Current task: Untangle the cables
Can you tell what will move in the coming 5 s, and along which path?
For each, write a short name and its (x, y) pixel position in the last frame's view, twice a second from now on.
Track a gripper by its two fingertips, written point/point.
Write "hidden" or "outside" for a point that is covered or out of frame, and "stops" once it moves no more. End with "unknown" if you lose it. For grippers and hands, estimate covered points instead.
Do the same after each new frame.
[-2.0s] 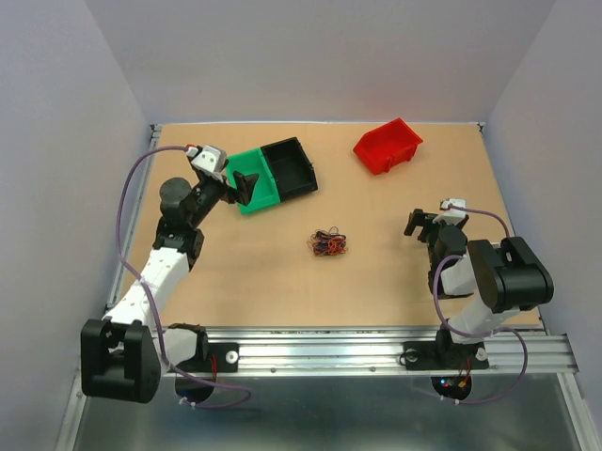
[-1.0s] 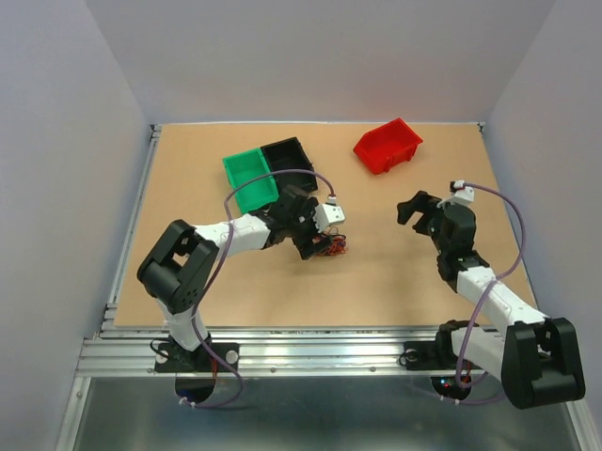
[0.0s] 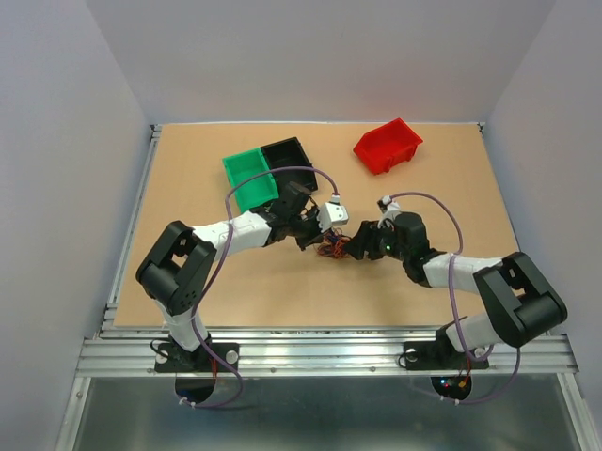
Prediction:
black flat cable: (333, 243) (330, 241) (312, 204) (331, 227) (328, 227) (327, 218) (325, 212) (329, 226) (330, 228) (326, 228) (332, 228)
tangle of thin orange and dark wires: (333, 246) (330, 244) (318, 210) (333, 229) (330, 231) (335, 221) (349, 217) (339, 235) (334, 235) (328, 232) (331, 228)
robot's left gripper: (323, 241)/(323, 241) (319, 236)/(319, 236) (290, 199)/(290, 199) (319, 223)/(319, 223) (318, 228)/(318, 228) (304, 211)/(304, 211) (302, 200)/(302, 200) (316, 219)/(316, 219) (316, 221)/(316, 221) (315, 223)/(315, 223) (302, 211)/(302, 211)
robot's right gripper: (341, 246)/(355, 244) (340, 240)/(340, 240) (394, 225)/(394, 225) (355, 247)/(374, 243) (331, 239)/(342, 234) (366, 219)/(366, 219) (411, 226)/(411, 226) (376, 236)/(403, 235) (340, 247)/(360, 239) (320, 243)/(336, 230) (335, 235)/(337, 234)

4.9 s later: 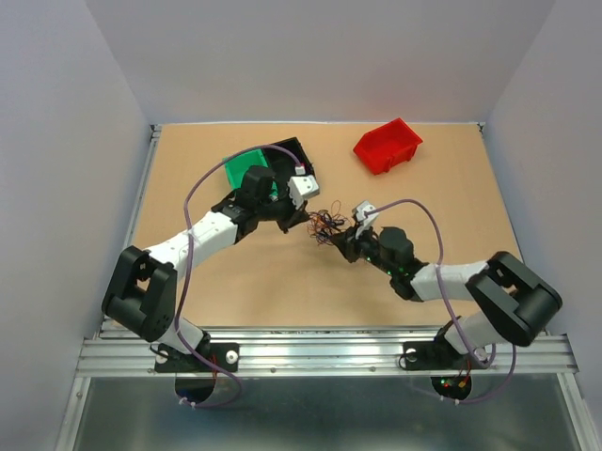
black flat cable: (328, 226) (353, 236) (366, 243) (350, 238) (348, 240) (352, 232) (353, 229) (339, 227) (324, 238) (319, 240) (311, 239)
tangle of thin orange and dark wires: (329, 227) (345, 234) (360, 242) (336, 235) (333, 236) (340, 230) (360, 231) (343, 230) (317, 242) (312, 245) (303, 243)
robot's left gripper: (308, 217)/(308, 217) (303, 206)/(303, 206) (300, 205)/(300, 205) (312, 214)/(312, 214) (312, 210)/(312, 210) (288, 197)/(288, 197) (279, 190)/(279, 190) (268, 176)/(268, 176) (291, 195)/(291, 195) (291, 195)/(291, 195) (289, 172)/(289, 172)
robot's right gripper: (330, 236)/(332, 235) (370, 228)/(371, 227) (383, 237)/(390, 237) (360, 244)/(381, 239) (337, 241)/(354, 234) (368, 225)/(368, 225) (422, 228)/(422, 228) (418, 235)/(423, 237) (348, 246)/(368, 236) (304, 248)/(319, 232) (293, 250)/(307, 235)

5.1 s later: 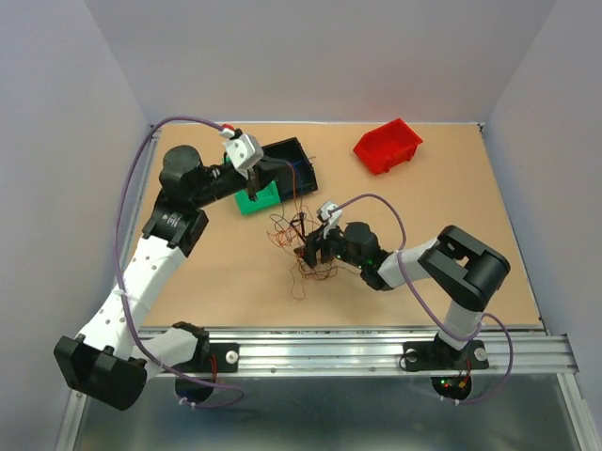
black flat cable: (309, 239) (310, 238) (332, 233) (367, 229) (388, 235) (388, 243) (381, 244) (362, 234) (363, 234) (383, 233) (418, 242)
tangle of thin orange and dark wires: (302, 242) (291, 226) (311, 214) (340, 198) (337, 209) (345, 241) (343, 253) (337, 252) (334, 251) (337, 243) (359, 250)
robot's left gripper: (289, 164)/(289, 164) (268, 114)/(268, 114) (241, 94)/(241, 94) (209, 86)/(209, 86) (148, 101)/(148, 101) (243, 141)/(243, 141) (293, 187)/(303, 218) (325, 216)/(331, 242) (336, 226)/(336, 226) (290, 174)/(290, 174) (256, 159)/(256, 159)
robot's right gripper: (293, 250)/(306, 235) (297, 244)/(308, 234) (331, 230)/(336, 228) (384, 222)/(385, 222) (416, 228)/(417, 229) (410, 231)/(412, 231) (389, 232)/(389, 232) (368, 217)/(368, 217) (370, 216)/(370, 216) (400, 227)/(400, 227) (433, 231)/(433, 231)

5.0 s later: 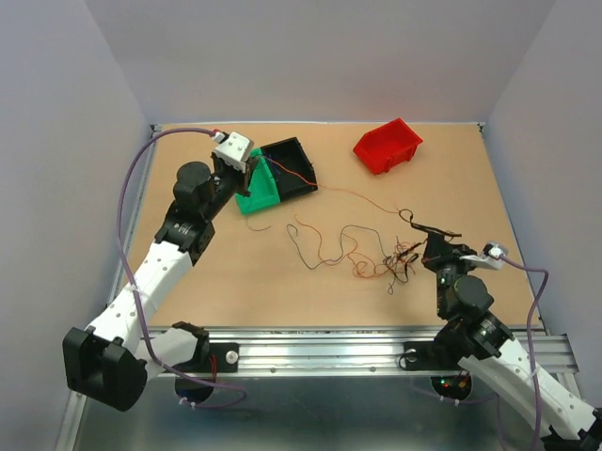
black flat cable: (418, 241) (423, 244) (419, 243) (389, 222) (368, 216) (353, 220) (350, 231) (345, 236) (338, 236) stops
tangle of thin orange and dark wires: (359, 250) (359, 254) (350, 251) (348, 252) (344, 251) (340, 252) (338, 257) (335, 258) (332, 253) stops
robot's left gripper: (257, 159)/(257, 159) (241, 153)/(241, 153) (246, 156)/(246, 156) (329, 217)/(330, 219) (323, 207)/(335, 235) (310, 197)/(325, 230) (312, 203)/(325, 234) (324, 209)/(331, 228) (323, 212)/(323, 212) (314, 200)/(314, 200) (316, 205)/(316, 205)
robot's right gripper: (432, 231)/(432, 231) (441, 239)/(441, 239) (436, 240)/(436, 240) (405, 208)/(405, 208) (373, 194)/(373, 194) (357, 202)/(357, 202) (340, 217)/(340, 217) (332, 223)/(332, 223) (332, 222)/(339, 217) (334, 232)/(346, 224) (315, 236)/(330, 220)

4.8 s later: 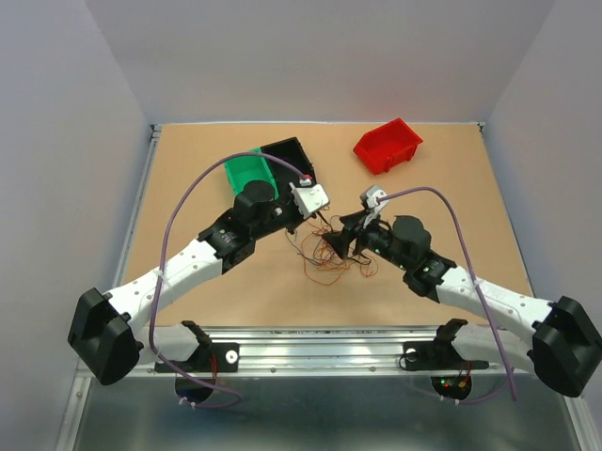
black flat cable: (334, 237) (334, 237) (335, 237) (331, 234) (316, 199) (309, 174) (308, 167) (278, 132) (156, 219) (186, 192) (252, 127)
tangle of thin orange and dark wires: (330, 250) (330, 250) (334, 246) (338, 245) (331, 246) (318, 247) (315, 248) (314, 248) (309, 247) stops
robot's left gripper: (316, 203)/(316, 203) (317, 209)/(317, 209) (315, 210)/(315, 210) (298, 195)/(298, 195) (305, 143)/(305, 143) (320, 122)/(320, 122) (322, 121)/(322, 121) (301, 83)/(301, 83) outside (211, 37)/(211, 37) (214, 2)/(214, 2)
robot's right gripper: (321, 235)/(336, 219) (317, 219)/(323, 212) (357, 204)/(357, 204) (409, 206)/(409, 206) (388, 221)/(401, 220) (344, 234)/(363, 220) (308, 217)/(322, 201) (300, 213)/(304, 207) (306, 223)/(307, 221) (315, 221)/(318, 219) (320, 220)/(323, 217)

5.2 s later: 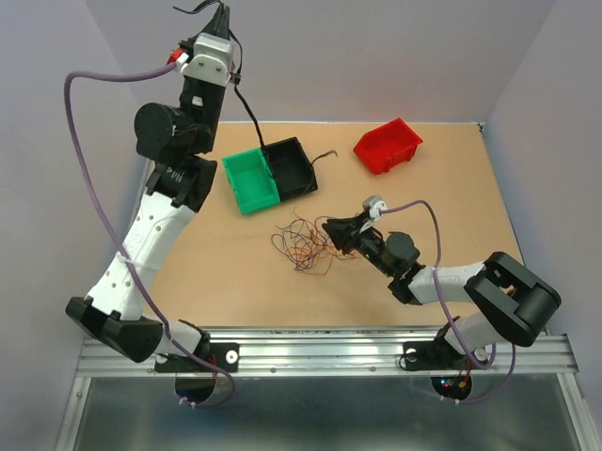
black flat cable: (253, 120) (246, 123) (239, 126) (231, 127) (222, 126) (225, 125) (226, 123) (223, 121) (223, 119) (234, 119) (238, 133)
robot's left gripper: (223, 4)/(223, 4) (211, 18)/(211, 18) outside outside outside outside outside outside outside (231, 10)/(231, 10) (244, 44)/(244, 44)
robot's right gripper: (322, 222)/(326, 219) (326, 221)/(329, 218) (323, 225)/(327, 222) (269, 196)/(281, 183) (257, 207)/(266, 196) (255, 206)/(264, 194) (252, 191)/(254, 189) (249, 175)/(249, 175) (245, 172)/(250, 167) (253, 180)/(260, 175) (269, 180)/(275, 176)

